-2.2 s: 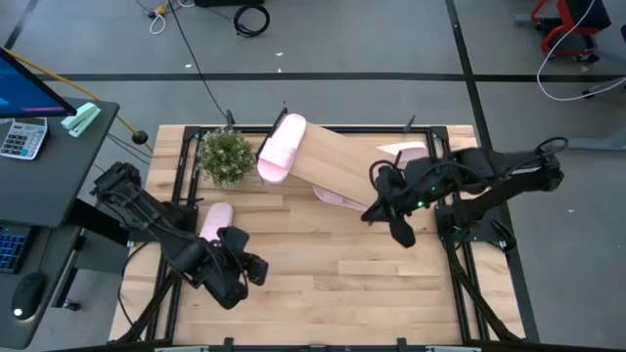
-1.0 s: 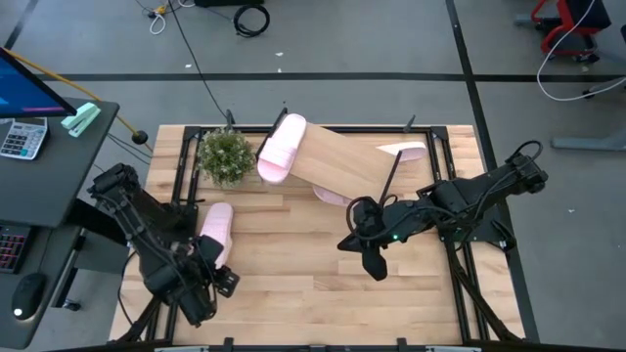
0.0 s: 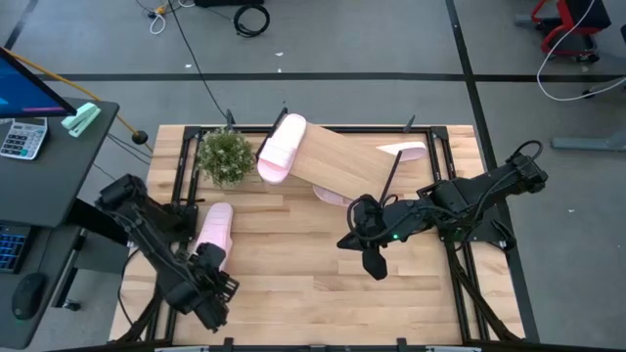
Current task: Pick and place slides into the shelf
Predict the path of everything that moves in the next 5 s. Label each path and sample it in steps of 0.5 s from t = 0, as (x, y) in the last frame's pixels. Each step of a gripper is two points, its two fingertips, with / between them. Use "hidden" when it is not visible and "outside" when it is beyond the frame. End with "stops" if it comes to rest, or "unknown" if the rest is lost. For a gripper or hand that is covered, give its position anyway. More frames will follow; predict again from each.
robot's left gripper: (204, 265)/(219, 274) (215, 263)/(228, 275) (215, 261)/(230, 278) (221, 267)/(234, 284) (211, 264)/(225, 280) (204, 261)/(218, 275) (208, 262)/(222, 278) (203, 265)/(214, 281) (197, 262)/(208, 277) (196, 267)/(202, 278) (202, 271)/(202, 271)

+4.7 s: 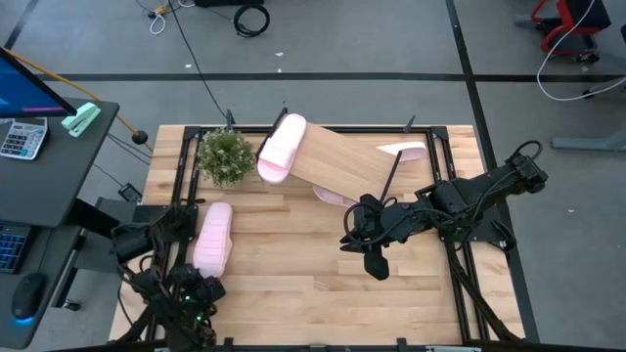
pink slide sandal: (213, 240) (213, 237) (213, 237) (213, 237) (213, 235) (213, 233) (223, 238) (251, 250) (289, 252) (306, 231) (322, 203)
robot's left gripper: (197, 269)/(201, 276) (204, 273)/(204, 273) (210, 277)/(212, 279) (203, 272)/(216, 286) (207, 254)/(219, 268) (210, 255)/(217, 263) (214, 261)/(216, 262) (239, 271)/(241, 273) (270, 266)/(272, 268) (281, 251)/(283, 252) (311, 226)/(313, 227)
robot's right gripper: (342, 249)/(342, 243) (342, 249)/(342, 243) (342, 249)/(341, 243) (342, 249)/(341, 243) (342, 249)/(341, 243) (341, 248)/(341, 241) (341, 248)/(341, 241) (341, 248)/(341, 241) (345, 246)/(345, 240) (360, 231)/(360, 230) (386, 211)/(386, 211)

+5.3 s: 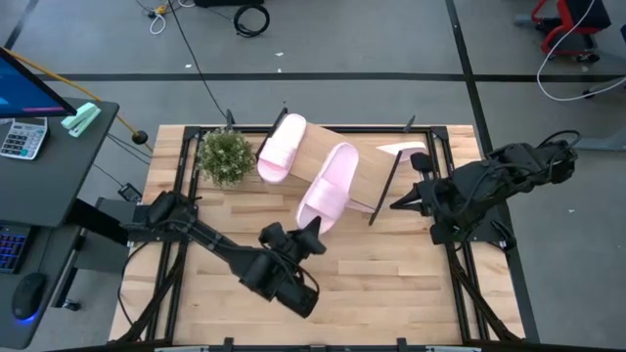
pink slide sandal: (329, 188) (325, 177) (317, 170) (285, 152) (303, 154) (309, 155) stops
robot's left gripper: (317, 215)/(319, 215) (317, 202)/(318, 202) (308, 193)/(310, 192) (280, 178)/(281, 177) (291, 177)/(291, 176) (298, 169)/(298, 168) (307, 180)/(307, 178) stops
robot's right gripper: (391, 208)/(391, 208) (386, 186)/(386, 185) (384, 171)/(384, 170) (375, 165)/(375, 165) (371, 157)/(371, 156) stops

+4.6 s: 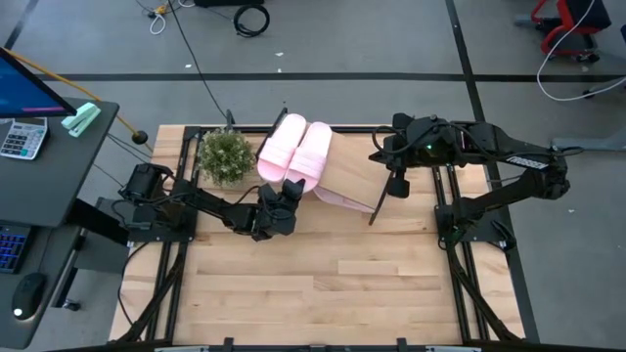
robot's left gripper: (304, 181)/(304, 180) (303, 182)/(304, 180) (302, 184)/(304, 179) (304, 186)/(306, 181) (305, 184)/(305, 183) (306, 184)/(307, 183) (305, 186)/(307, 181) (304, 186)/(306, 180) (304, 189)/(308, 183) (306, 197)/(310, 191) (313, 209)/(320, 206)
robot's right gripper: (369, 158)/(369, 158) (369, 158)/(370, 158) (370, 159)/(370, 158) (370, 159)/(370, 158) (370, 159)/(370, 158) (370, 159)/(370, 158) (370, 159)/(370, 158) (370, 159)/(370, 158) (370, 159)/(370, 158) (372, 163)/(372, 162) (385, 164)/(385, 163)

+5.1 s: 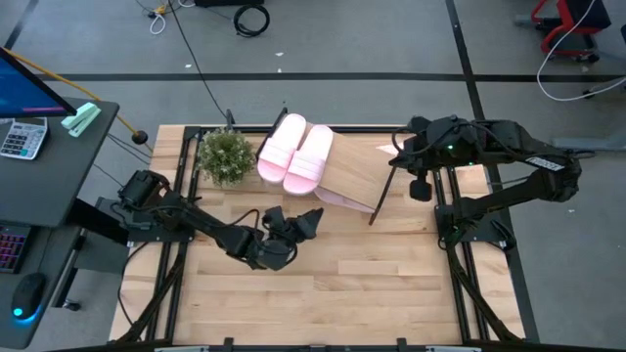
robot's left gripper: (316, 209)/(323, 208) (341, 217)/(350, 218) (344, 225)/(354, 229) (335, 223)/(345, 227) (331, 222)/(341, 226) (334, 220)/(343, 225) (335, 219)/(343, 224) (325, 214)/(334, 217) (323, 209)/(332, 212) (318, 196)/(333, 200) (325, 196)/(338, 200)
robot's right gripper: (389, 164)/(389, 164) (417, 166)/(417, 165) (436, 168)/(436, 167) (438, 168)/(438, 167) (438, 168)/(438, 167) (436, 169)/(436, 167) (433, 170)/(433, 169) (434, 171)/(434, 170) (434, 171)/(435, 170) (434, 172)/(434, 170) (431, 176)/(431, 174)

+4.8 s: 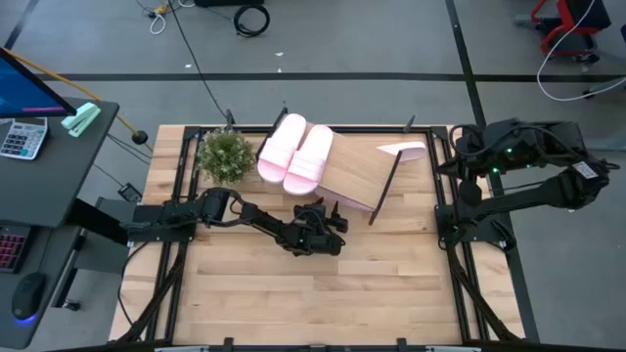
pink slide sandal: (348, 192) (353, 192) (356, 191) (358, 191) (359, 191) (359, 191) (359, 188) (359, 190) (354, 206) (349, 221) (337, 235)
robot's left gripper: (323, 197)/(337, 201) (330, 195)/(342, 200) (335, 198)/(347, 203) (341, 203)/(350, 207) (342, 203)/(349, 208) (338, 199)/(348, 205) (343, 196)/(353, 200) (348, 203)/(349, 203) (347, 226)/(347, 226) (348, 247)/(348, 247) (323, 248)/(324, 248)
robot's right gripper: (434, 172)/(434, 171) (423, 188)/(423, 186) (421, 186)/(421, 185) stops

